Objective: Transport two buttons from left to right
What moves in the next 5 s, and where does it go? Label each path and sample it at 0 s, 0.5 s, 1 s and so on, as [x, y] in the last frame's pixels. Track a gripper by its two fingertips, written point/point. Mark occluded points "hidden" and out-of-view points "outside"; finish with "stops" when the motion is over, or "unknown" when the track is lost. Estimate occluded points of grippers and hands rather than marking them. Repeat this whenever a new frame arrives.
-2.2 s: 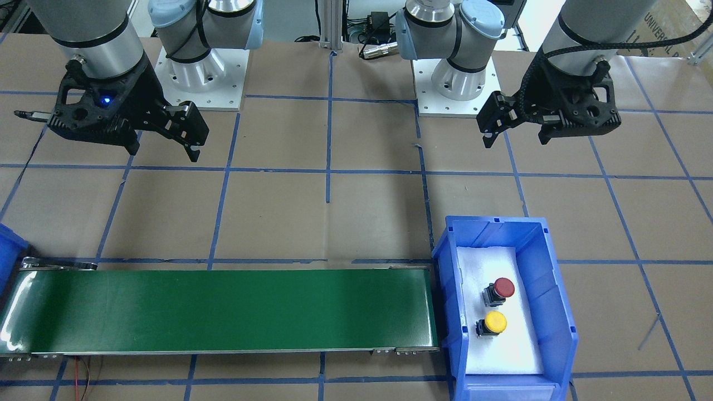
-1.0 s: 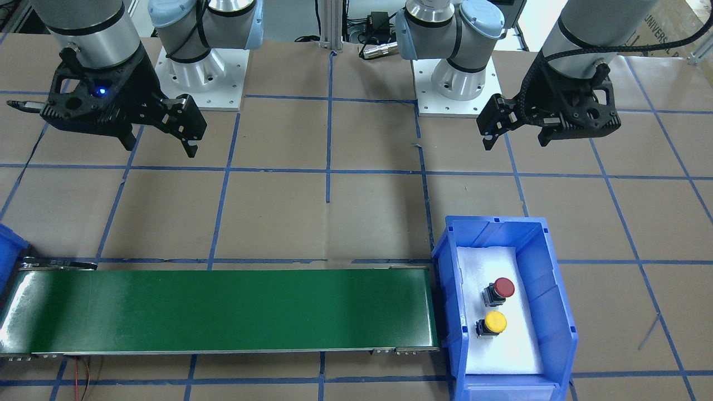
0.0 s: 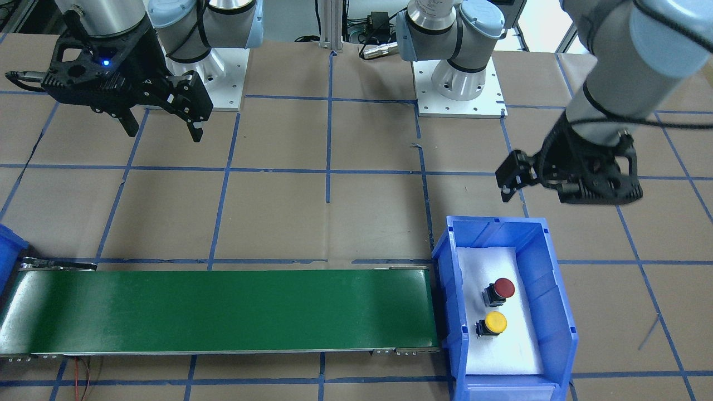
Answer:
red push button: [499, 292] [499, 292] [499, 292] [499, 292] [500, 290] [509, 275] [494, 260] [449, 279] [413, 295] [405, 301] [396, 307]
robot's left gripper: [566, 239]/[513, 238] [549, 293]/[501, 289] [520, 287]/[479, 284] [513, 290]/[479, 289] [509, 298]/[489, 297] [518, 285]/[498, 284] [509, 254]/[489, 254] [456, 258]/[435, 259] [417, 299]/[396, 300] [406, 307]/[386, 307] [403, 304]/[376, 306]

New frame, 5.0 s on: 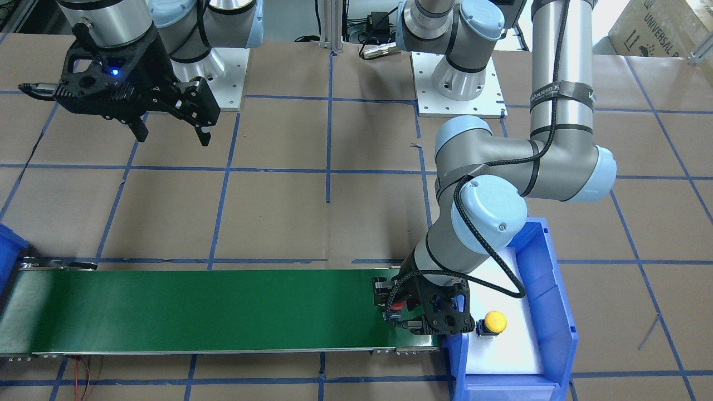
red push button: [397, 307] [387, 306] [377, 304] [369, 304] [361, 304] [353, 304] [345, 304] [337, 304] [329, 305] [322, 305] [314, 305]
robot's left gripper: [403, 304]/[377, 306] [427, 290]/[379, 291] [529, 290]/[483, 291] [556, 305]/[510, 302] [534, 322]/[494, 316] [524, 325]/[485, 318] [507, 334]/[468, 326] [504, 335]/[467, 328] [507, 335]/[470, 330] [510, 334]/[473, 329] [508, 330]/[474, 326]

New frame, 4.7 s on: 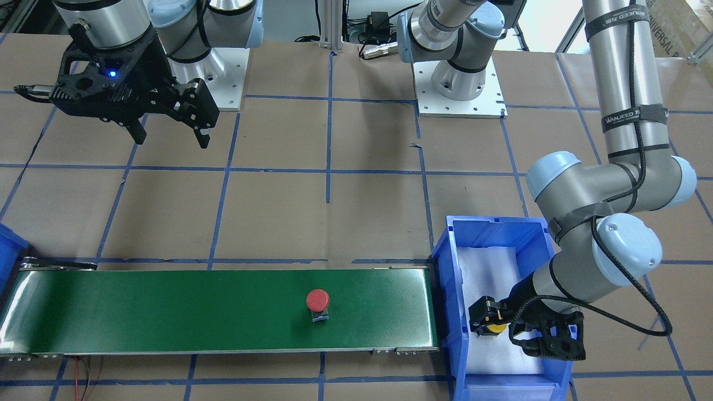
red push button: [319, 305] [311, 305] [304, 305] [296, 305] [289, 305] [282, 305] [275, 305] [269, 305] [263, 306] [257, 306] [250, 306]
yellow push button: [491, 324] [494, 325] [508, 309] [496, 277] [448, 270] [420, 285] [396, 297] [389, 296] [384, 296] [378, 295] [370, 296]
robot's left gripper: [509, 332]/[473, 327] [505, 329]/[478, 326] [514, 321]/[495, 319] [516, 275]/[495, 274] [434, 269]/[413, 269] [402, 294]/[381, 292] [403, 301]/[383, 299] [414, 297]/[374, 293] [449, 272]/[400, 269] [495, 192]/[444, 192] [510, 166]/[460, 168]

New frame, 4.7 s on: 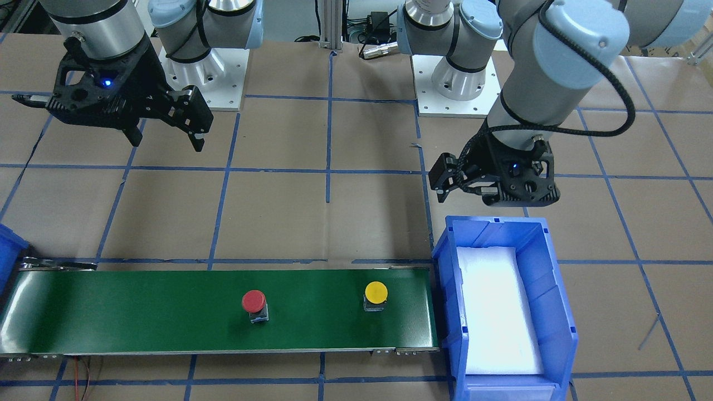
red push button: [255, 306] [246, 306] [237, 306] [231, 306] [224, 306] [216, 306] [209, 306] [203, 306] [196, 306] [189, 306] [182, 306]
yellow push button: [375, 295] [367, 296] [358, 296] [353, 296] [345, 296] [337, 296] [331, 296] [325, 296] [318, 296] [312, 296] [306, 297]
robot's left gripper: [505, 176]/[455, 178] [509, 163]/[459, 165] [514, 162]/[463, 164] [521, 163]/[470, 165] stops
robot's right gripper: [197, 147]/[141, 142] [196, 147]/[140, 142] [188, 143]/[129, 139] [182, 138]/[121, 135] [185, 148]/[124, 141] [195, 162]/[135, 157] [200, 164]/[143, 158] [214, 156]/[155, 155] [198, 169]/[137, 175] [125, 195]/[60, 211] [62, 230]/[2, 265]

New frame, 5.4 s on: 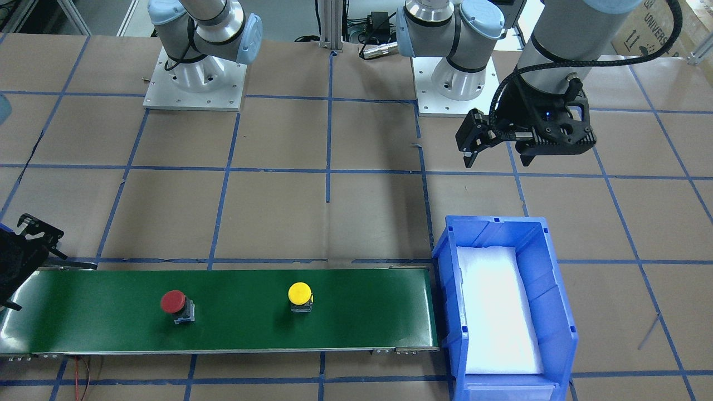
red push button: [177, 306] [171, 306] [164, 306] [158, 306] [152, 306] [146, 306] [139, 306] [133, 306] [126, 306] [119, 306] [112, 306]
yellow push button: [301, 297] [294, 297] [288, 297] [282, 297] [276, 297] [269, 297] [263, 297] [257, 297] [250, 297] [244, 298] [237, 298]
robot's right gripper: [60, 255]/[15, 300] [71, 264]/[42, 312] [82, 268]/[55, 317] [84, 271]/[60, 319] [80, 276]/[55, 325] [79, 277]/[54, 325] [80, 277]/[56, 326] [78, 280]/[55, 329] [80, 280]/[58, 329] stops

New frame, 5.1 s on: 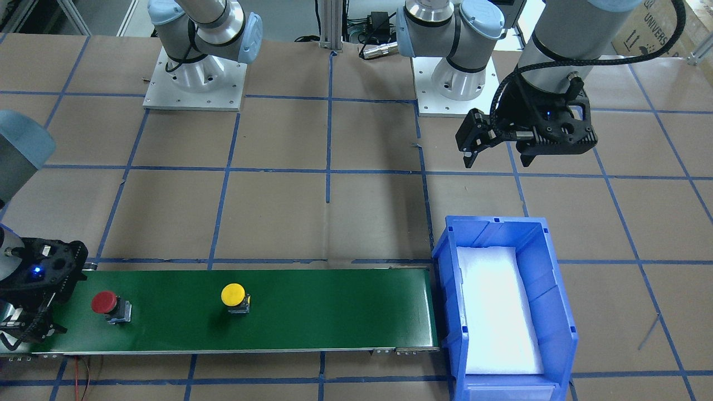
red push button: [110, 306] [103, 306] [96, 306] [88, 306] [81, 306] hidden hidden hidden hidden hidden hidden
yellow push button: [235, 299] [228, 299] [221, 299] [214, 299] [207, 299] [200, 299] [193, 299] [187, 299] [179, 299] [172, 299] [165, 299]
robot's right gripper: [82, 280]/[62, 328] [83, 280]/[63, 328] [84, 279]/[65, 327] [86, 280]/[66, 327] [86, 281]/[67, 327] [83, 290]/[71, 319] [67, 297]/[58, 316] outside outside outside outside

